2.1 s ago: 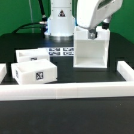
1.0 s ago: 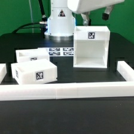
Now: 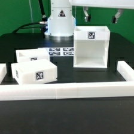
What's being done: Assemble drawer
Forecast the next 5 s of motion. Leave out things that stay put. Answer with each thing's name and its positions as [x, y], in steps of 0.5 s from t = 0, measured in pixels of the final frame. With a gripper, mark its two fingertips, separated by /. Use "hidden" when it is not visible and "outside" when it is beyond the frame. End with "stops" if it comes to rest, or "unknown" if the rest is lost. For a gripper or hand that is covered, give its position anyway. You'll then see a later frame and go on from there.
white drawer housing: [91, 47] [91, 47] [91, 47] [91, 47] [90, 47] [90, 47] [92, 51] [96, 57] [97, 60] [96, 58] [98, 57]
gripper: [91, 21]/[112, 22] [95, 24]/[116, 24] [96, 31]/[116, 31] [98, 33]/[112, 33] [105, 33]/[106, 33] [105, 33]/[106, 33] [108, 36]/[109, 36] [115, 42]/[117, 42] [116, 44]/[117, 43] [117, 43]/[118, 43] [115, 44]/[116, 44]

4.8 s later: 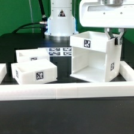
white drawer housing: [96, 57] [100, 57] [104, 57] [110, 60] [114, 63] stops
gripper: [116, 44]/[117, 44] [116, 44]/[117, 44] [115, 44]/[116, 45] [118, 47]/[119, 47] [123, 51]/[123, 51] [123, 51]/[127, 52] [116, 47]/[132, 50] [104, 32]/[124, 31] [97, 33]/[120, 31] [88, 32]/[114, 28] [71, 34]/[94, 29]

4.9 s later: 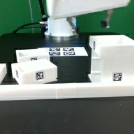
small white drawer: [34, 72] [34, 72] [34, 72] [34, 72] [34, 72] [34, 72] [33, 72] [34, 72] [41, 71] [48, 71] [54, 71]
gripper: [77, 33]/[101, 28] [50, 48]/[73, 44] [46, 57]/[68, 52] [39, 65]/[60, 60] [36, 73]/[56, 69] [41, 72]/[51, 70] [46, 71]/[47, 71] [46, 71]/[47, 71] [52, 67]/[53, 66] [54, 67]/[55, 66] [55, 68]/[56, 67]

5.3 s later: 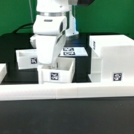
small white drawer: [57, 72] [69, 73] [72, 74] [77, 76] [80, 76] [82, 76] [84, 76] [87, 76] [90, 76] stops
gripper: [54, 68]/[55, 67] [62, 70]/[62, 69] [63, 71]/[64, 70] [69, 72]/[69, 72] [69, 72]/[69, 72] [73, 72]/[73, 72] [73, 72]/[73, 72] [76, 72]/[75, 72] [78, 72]/[78, 72] [79, 74]/[78, 68] [77, 63]/[76, 55]

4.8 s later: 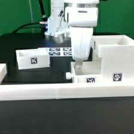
small white drawer: [89, 77] [89, 77] [89, 77] [89, 77] [89, 77] [90, 77] [94, 76] [105, 76] [110, 76] stops
gripper: [79, 68]/[78, 61] [67, 62]/[66, 54] [53, 65]/[53, 57] [46, 76]/[46, 66] [62, 80]/[61, 70] [67, 80]/[65, 70] [73, 81]/[70, 71] [87, 80]/[83, 70] [89, 80]/[85, 69] [70, 75]/[70, 65] [51, 61]/[56, 53]

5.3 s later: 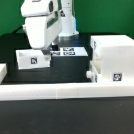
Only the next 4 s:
gripper: [49, 59]/[54, 51] [45, 59]/[56, 52] [39, 55]/[57, 50] [39, 55]/[59, 50] [40, 52]/[59, 49] [39, 53]/[57, 50] [38, 58]/[55, 55] [36, 60]/[53, 57] [45, 59]/[47, 58]

